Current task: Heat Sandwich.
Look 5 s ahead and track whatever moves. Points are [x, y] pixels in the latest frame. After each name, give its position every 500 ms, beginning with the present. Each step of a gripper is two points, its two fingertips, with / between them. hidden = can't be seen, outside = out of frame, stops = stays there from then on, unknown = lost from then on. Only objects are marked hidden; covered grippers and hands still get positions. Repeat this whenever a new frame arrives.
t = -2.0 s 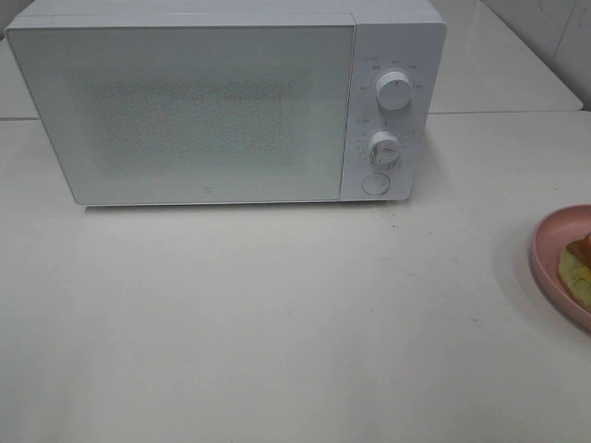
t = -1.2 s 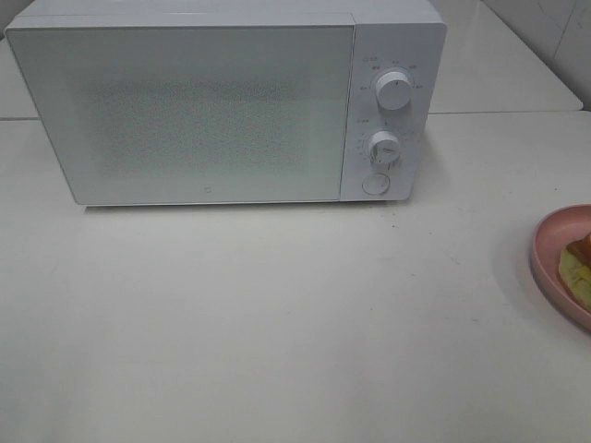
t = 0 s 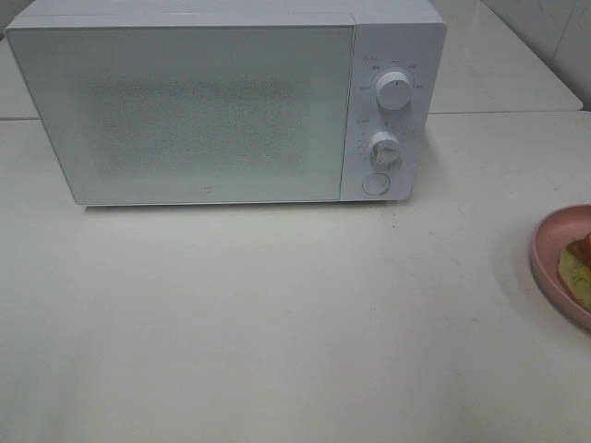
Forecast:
black robot gripper: outside outside outside outside [487, 148]/[550, 152] [453, 175]/[519, 178] [419, 203]/[487, 205] [421, 195]/[469, 230] [440, 180]/[451, 254] [443, 205]/[444, 220] [440, 213]/[441, 221]

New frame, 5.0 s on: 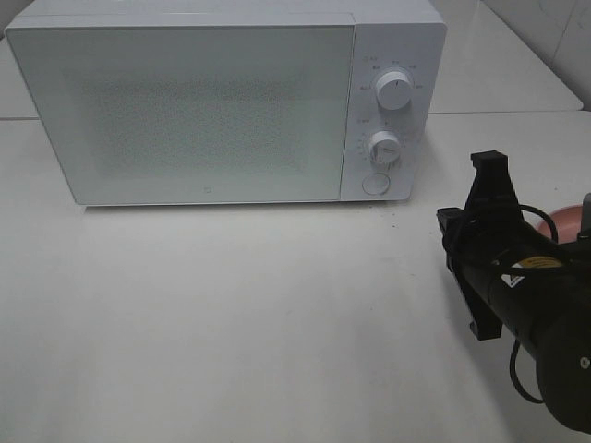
white microwave door: [196, 116] [196, 116] [196, 116] [196, 116] [196, 116] [196, 116] [179, 143] [159, 177] [121, 201] [105, 210] [105, 210]
black robot gripper: [440, 213]/[441, 221] [406, 204]/[407, 210] [391, 192]/[391, 198] [382, 184]/[382, 190] [377, 181]/[377, 188] [375, 181]/[375, 187] [373, 181]/[373, 187] [370, 181]/[370, 187] [370, 181]/[370, 187] [370, 180]/[370, 186] [374, 182]/[375, 189]

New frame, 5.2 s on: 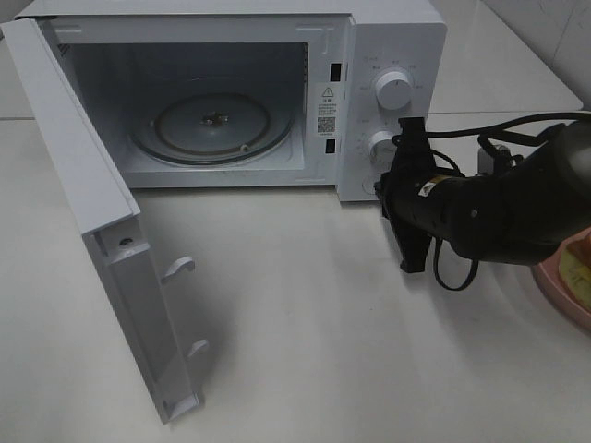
black robot gripper: [377, 185]/[378, 191] [380, 197]/[383, 203] [393, 238]/[399, 242] [406, 279]/[416, 281] [481, 315]/[501, 307] [474, 324]/[537, 295] [498, 302]/[558, 281] [523, 281]/[579, 266] [530, 279]/[588, 267] [511, 308]/[582, 292] [508, 318]/[580, 299]

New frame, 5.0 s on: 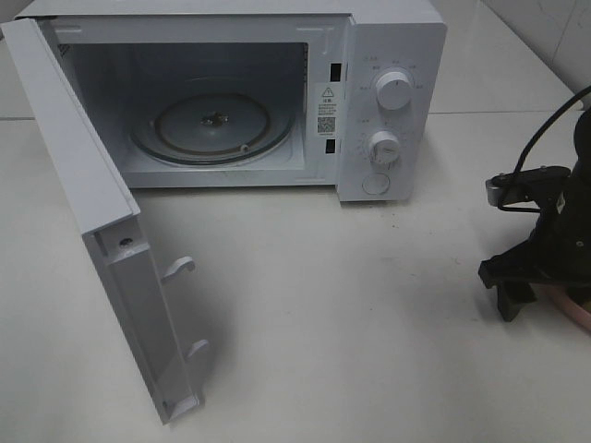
pink plate: [589, 270] [589, 281] [589, 281] [589, 281] [589, 273] hidden hidden [585, 254] [552, 263] [523, 267] [468, 252]
sandwich: [589, 266] [589, 276] [589, 276] [589, 276] hidden hidden hidden hidden [565, 254] [536, 256] [482, 237]
black robot gripper: [508, 318]/[580, 299] [540, 307]/[554, 299] [541, 305]/[554, 298] [542, 306]/[555, 298] [558, 305]/[570, 296] [573, 299]/[584, 290] [569, 298]/[578, 287] [556, 303]/[563, 291] [531, 330]/[536, 317] [510, 338]/[514, 323] [482, 328]/[486, 311]

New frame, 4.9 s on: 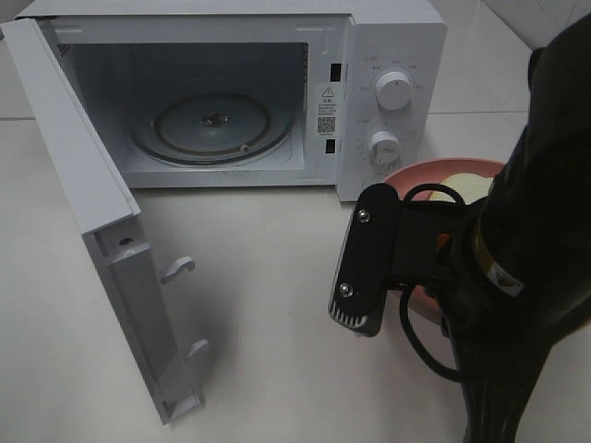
pink plate: [480, 255] [421, 241] [383, 234] [350, 222] [337, 219] [331, 221] [310, 215] [270, 200] [234, 187] [214, 174] [207, 163]
sandwich: [493, 240] [436, 227] [398, 219] [365, 207] [350, 203] [341, 205] [320, 200] [281, 186] [246, 175] [226, 164] [219, 153]
black robot gripper: [489, 330]/[493, 314] [452, 317]/[456, 300] [434, 301]/[438, 285] [417, 280]/[421, 264] [414, 266]/[418, 251] [415, 263]/[418, 247] [392, 255]/[395, 240] [344, 237]/[347, 222] [297, 222]/[301, 208] [268, 208]/[270, 195] [253, 197]/[255, 185]

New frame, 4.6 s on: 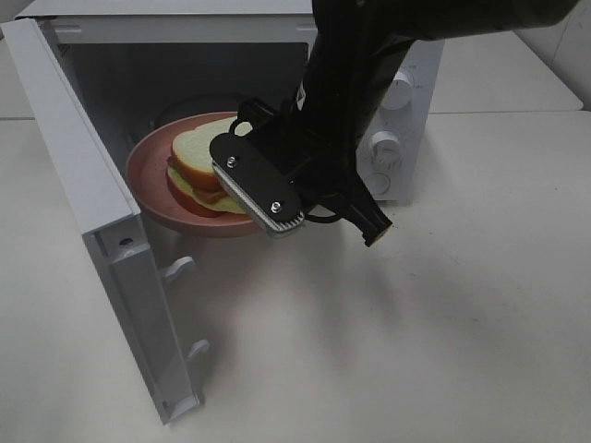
pink plate: [212, 174] [206, 162] [200, 150] [201, 142] [206, 136] [207, 131] [207, 127] [210, 130] stops
sandwich: [224, 163] [218, 152] [212, 140] [212, 132] [217, 126] [218, 121] [218, 118] [220, 120] stops
black robot gripper: [264, 207]/[267, 194] [251, 196]/[253, 183] [239, 184]/[240, 173] [231, 176]/[232, 165] [228, 171]/[229, 159] [224, 164]/[225, 154] [220, 160]/[221, 149] [221, 163]/[222, 142] [221, 169]/[222, 133] [221, 171]/[223, 127] [230, 169]/[232, 122]

